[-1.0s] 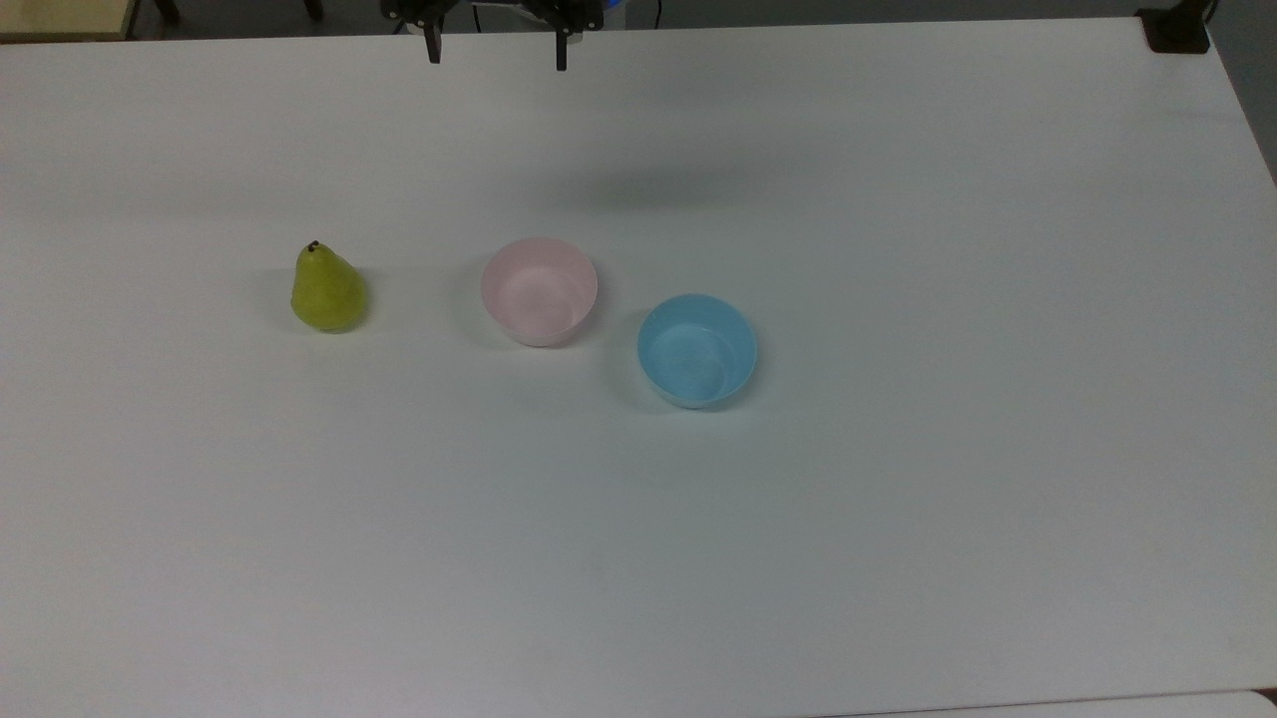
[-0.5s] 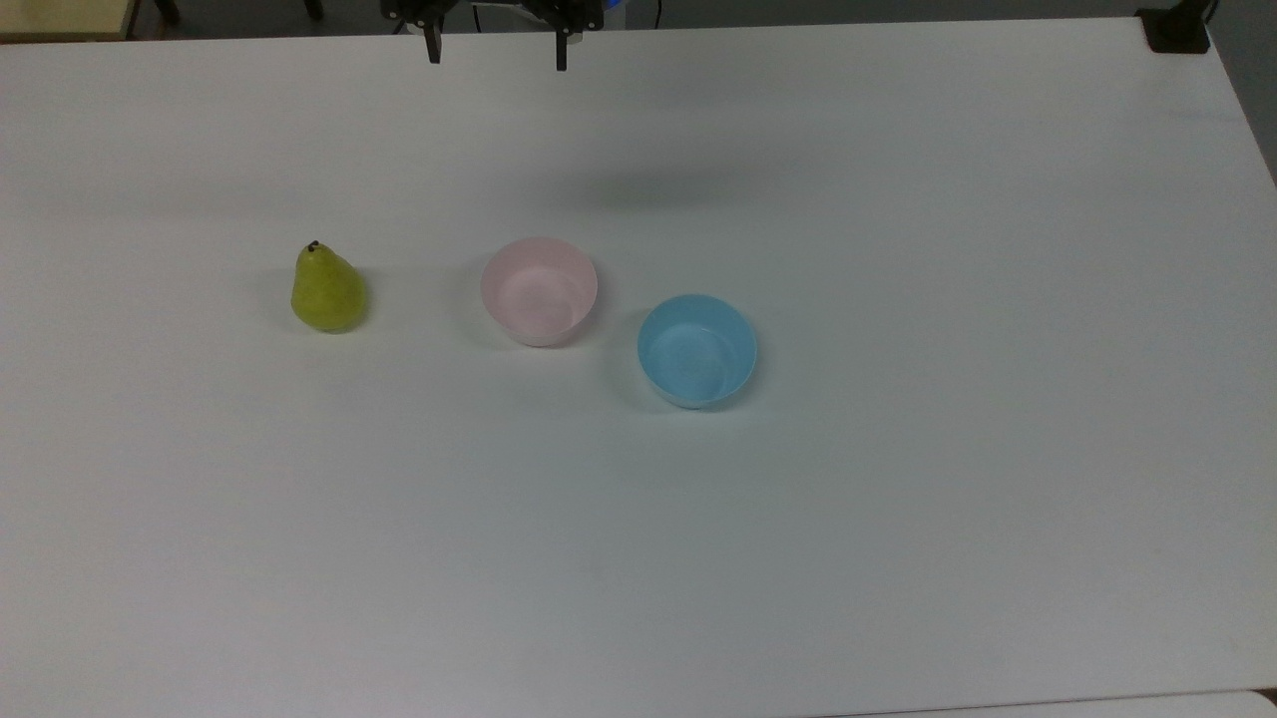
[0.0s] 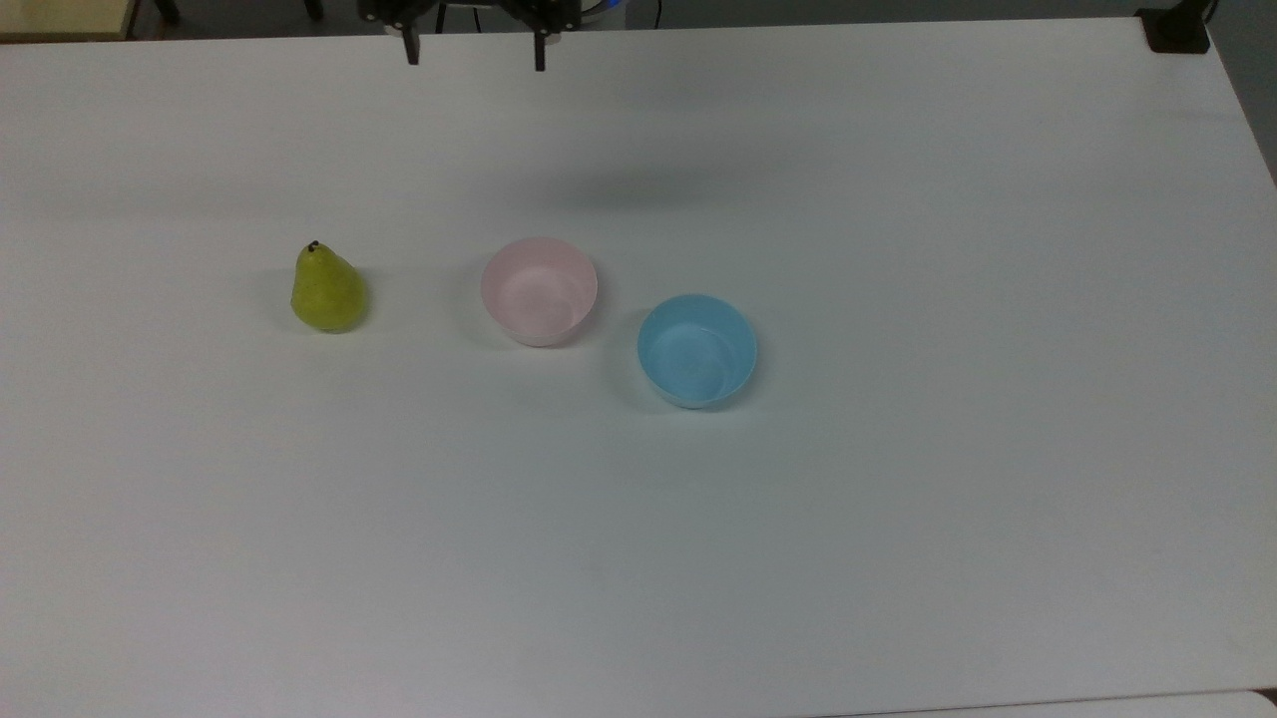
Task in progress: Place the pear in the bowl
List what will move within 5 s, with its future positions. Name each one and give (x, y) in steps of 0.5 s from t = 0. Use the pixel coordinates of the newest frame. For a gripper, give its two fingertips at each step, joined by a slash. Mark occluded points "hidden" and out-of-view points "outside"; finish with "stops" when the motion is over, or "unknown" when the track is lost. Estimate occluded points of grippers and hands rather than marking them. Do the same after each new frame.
green pear: (329, 291) (329, 291) (329, 291) (329, 291) (329, 291) (327, 291) (322, 272) (320, 232) (426, 239) (512, 250) (527, 273)
gripper: (416, 58)/(530, 64) (289, 72)/(401, 78) (254, 168)/(359, 168) (266, 237)/(362, 237) (272, 278)/(360, 277) (287, 296)/(354, 295) (291, 297)/(350, 296) (271, 235)/(335, 236) (390, 244)/(453, 246) (483, 254)/(544, 255) (495, 279)/(555, 279)

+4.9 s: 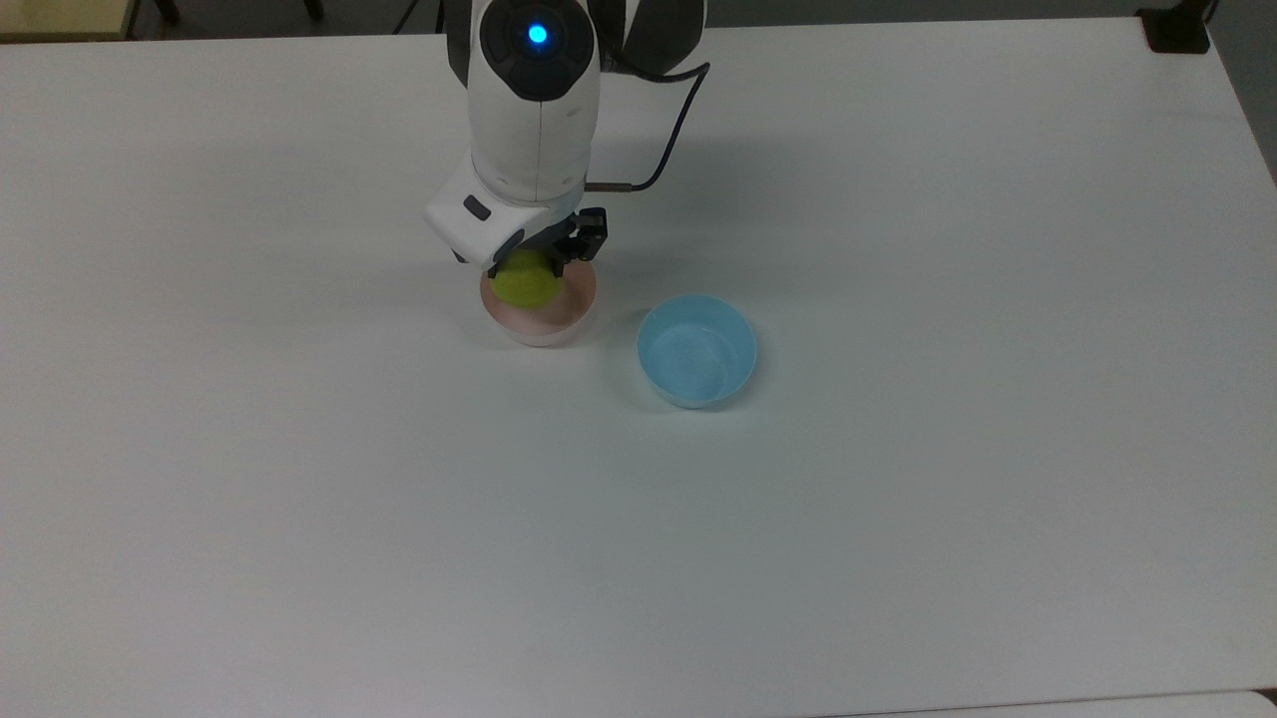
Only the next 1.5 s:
green pear: (525, 269) (534, 286) (536, 298) (535, 301)
gripper: (494, 274)/(554, 274) (501, 294)/(560, 293) (498, 289)/(586, 288) (478, 212)/(578, 216)

